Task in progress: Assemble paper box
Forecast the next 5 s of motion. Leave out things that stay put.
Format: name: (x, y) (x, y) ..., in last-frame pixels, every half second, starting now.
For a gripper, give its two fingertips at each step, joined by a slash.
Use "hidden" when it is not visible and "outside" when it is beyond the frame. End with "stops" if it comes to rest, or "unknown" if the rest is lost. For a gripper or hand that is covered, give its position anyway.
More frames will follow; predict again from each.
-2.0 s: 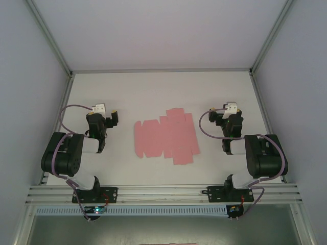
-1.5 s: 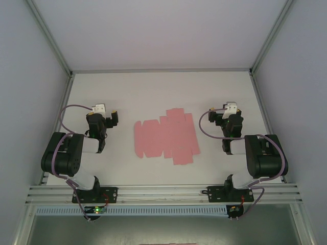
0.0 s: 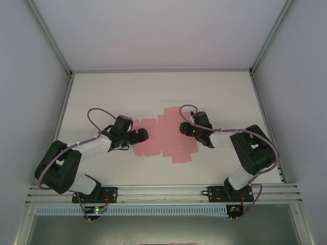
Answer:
pink paper box blank: (166, 135) (167, 130) (164, 118) (160, 109) (161, 110) (167, 128) (169, 135) (170, 137) (170, 140) stops
robot's left gripper: (134, 140)/(147, 135) (147, 133)/(148, 133) (143, 121)/(143, 121) (134, 122)/(134, 122) (133, 123)/(133, 124) (105, 133)/(121, 127) (104, 134)/(121, 128) (109, 128)/(127, 123) (128, 112)/(144, 111) (142, 117)/(158, 121) (146, 116)/(163, 120)
robot's right gripper: (182, 126)/(187, 126) (182, 124)/(187, 125) (197, 108)/(208, 109) (193, 111)/(197, 108) (189, 106)/(189, 106) (182, 118)/(182, 118) (177, 122)/(177, 122) (176, 118)/(176, 118) (175, 121)/(175, 121) (175, 122)/(175, 122) (177, 124)/(177, 124)

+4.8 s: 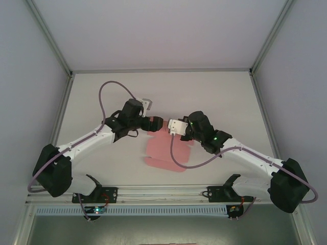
pink paper box blank: (170, 142) (167, 140) (165, 137) (164, 135) (163, 134) (163, 134) (164, 135) (165, 135) (166, 135) (168, 136) (171, 138)
robot's left gripper: (146, 116)/(162, 120) (145, 117)/(163, 117) (144, 116)/(162, 111) (126, 120)/(142, 120) (136, 121)/(146, 122) (143, 121)/(146, 122) (151, 123)/(151, 123) (161, 125)/(161, 125) (157, 124)/(164, 128) (121, 118)/(141, 119) (110, 124)/(129, 120)
robot's right gripper: (176, 123)/(176, 123) (176, 123)/(176, 123) (174, 118)/(174, 118) (176, 113)/(176, 113) (175, 116)/(175, 116) (174, 117)/(174, 116) (176, 117)/(176, 117) (177, 118)/(178, 117) (176, 117)/(176, 117) (174, 118)/(174, 118) (172, 116)/(172, 116)

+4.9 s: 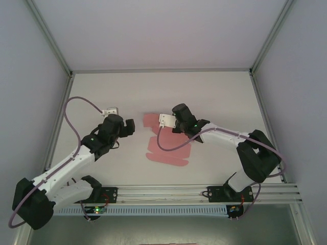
pink paper box blank: (170, 138) (173, 137) (175, 137) (174, 138) (175, 140) (175, 142) (174, 143) stops
robot's left gripper: (111, 124)/(129, 121) (131, 116)/(147, 117) (146, 112)/(156, 117) (154, 119)/(155, 120) (158, 121)/(159, 121) (150, 122)/(159, 124) (118, 118)/(136, 116) (142, 125)/(153, 129) (150, 127)/(159, 131) (151, 134)/(159, 140) (154, 129)/(162, 135)

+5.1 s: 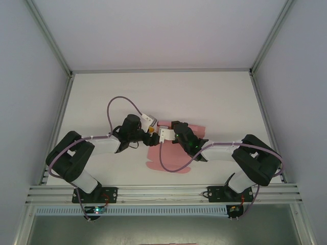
pink paper box blank: (174, 145) (171, 151) (170, 154) (170, 154) (170, 154) (170, 154) (171, 153) (170, 152) (170, 149) (172, 149) (173, 150)
robot's right gripper: (171, 123)/(171, 123) (168, 131)/(168, 131) (170, 133)/(170, 133) (171, 136)/(171, 133) (174, 131)/(182, 120) (171, 122)/(178, 114) (169, 129)/(175, 123) (167, 131)/(173, 125) (174, 129)/(182, 122) (175, 142)/(179, 130) (174, 131)/(175, 128)

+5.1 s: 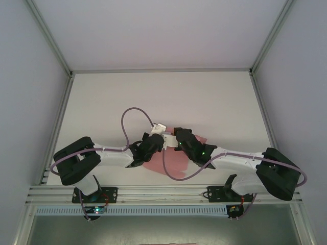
robot's left gripper: (159, 132)/(160, 132) (152, 133)/(159, 136) (148, 138)/(156, 142) (138, 132)/(148, 137) (146, 137)/(152, 140) (156, 135)/(161, 139) (158, 135)/(162, 139) (158, 136)/(161, 140) (159, 136)/(162, 140) (164, 130)/(167, 132) (169, 127)/(170, 127)
robot's right gripper: (174, 129)/(174, 129) (171, 129)/(171, 129) (175, 129)/(175, 129) (175, 130)/(175, 130) (175, 129)/(175, 129) (176, 129)/(176, 129) (174, 129)/(175, 129) (175, 130)/(175, 130) (174, 132)/(174, 131) (177, 130)/(177, 130) (182, 129)/(182, 129)

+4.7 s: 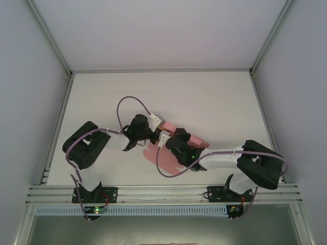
pink paper box blank: (175, 146) (176, 145) (174, 143) (169, 143) (167, 145) (165, 146) (162, 146) (161, 143) (158, 128) (156, 133) (157, 133)
robot's left gripper: (165, 129)/(166, 130) (169, 125)/(169, 126) (169, 125)/(170, 126) (158, 125)/(159, 126) (162, 125)/(162, 125) (158, 125)/(158, 125) (154, 125)/(154, 125) (152, 124)/(152, 124) (137, 119)/(138, 119) (136, 125)/(137, 124) (138, 126)/(139, 125)
robot's right gripper: (178, 130)/(178, 129) (182, 128)/(182, 128) (181, 131)/(182, 128) (177, 130)/(193, 113) (180, 130)/(197, 116) (189, 133)/(207, 119) (182, 136)/(197, 122) (182, 132)/(197, 119) (181, 123)/(196, 110) (168, 115)/(175, 105) (165, 110)/(169, 106)

